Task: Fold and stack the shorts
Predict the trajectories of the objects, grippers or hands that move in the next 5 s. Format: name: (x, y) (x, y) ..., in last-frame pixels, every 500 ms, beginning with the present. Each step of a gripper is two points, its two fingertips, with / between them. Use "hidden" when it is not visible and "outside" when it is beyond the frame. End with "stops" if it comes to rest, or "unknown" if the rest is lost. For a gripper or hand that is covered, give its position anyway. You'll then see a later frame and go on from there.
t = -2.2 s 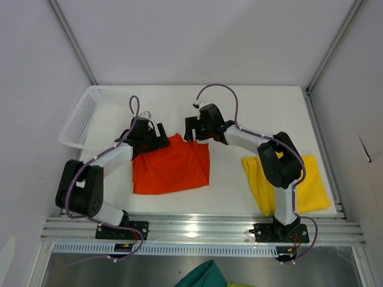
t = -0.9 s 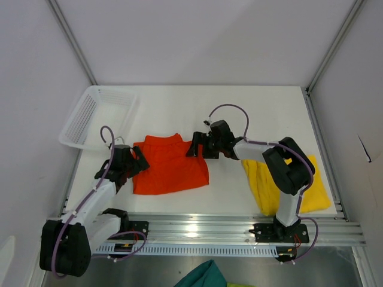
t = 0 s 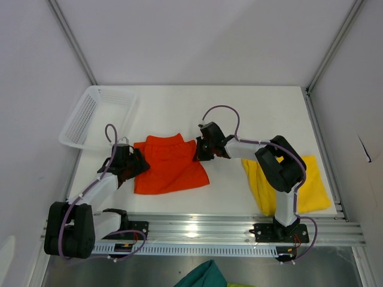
orange shorts: (171, 166) (176, 166) (215, 157) (269, 161) (286, 175) (288, 182) stops
robot's left gripper: (138, 172)/(149, 166) (152, 168)/(152, 168) (185, 164)/(185, 164) (243, 163)/(243, 163) (263, 177)/(263, 177) (267, 189)/(267, 189) (267, 190)/(268, 190) (249, 184)/(268, 187) (248, 195)/(267, 200) (252, 199)/(270, 204) (257, 207)/(272, 212)
robot's right gripper: (195, 160)/(195, 160) (199, 160)/(199, 160) (232, 142)/(232, 142) (294, 151)/(294, 151) (314, 163)/(314, 163) (316, 179)/(316, 179) (312, 173)/(316, 179) (318, 154)/(331, 173) (313, 162)/(324, 183) (311, 181)/(318, 202) (314, 191)/(316, 198)

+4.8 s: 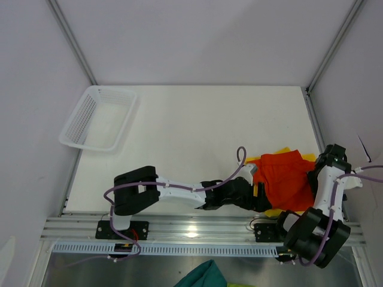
robot's left gripper: (256, 202)/(271, 207) (260, 215)/(273, 220) (253, 206)/(269, 210) (259, 201)/(273, 206) (269, 204)/(281, 209) (276, 210)/(276, 211) (276, 217)/(278, 218) (255, 213)/(271, 219) (216, 176)/(234, 179) (157, 155)/(175, 153) (145, 173)/(164, 172)
robot's right gripper: (312, 185)/(317, 203) (316, 196)/(316, 196) (321, 191)/(321, 191) (318, 187)/(318, 187) (320, 185)/(320, 185) (321, 184)/(321, 184) (327, 187)/(327, 187) (332, 171)/(336, 184) (296, 139)/(309, 155) (234, 147)/(254, 144) (227, 172)/(245, 167)

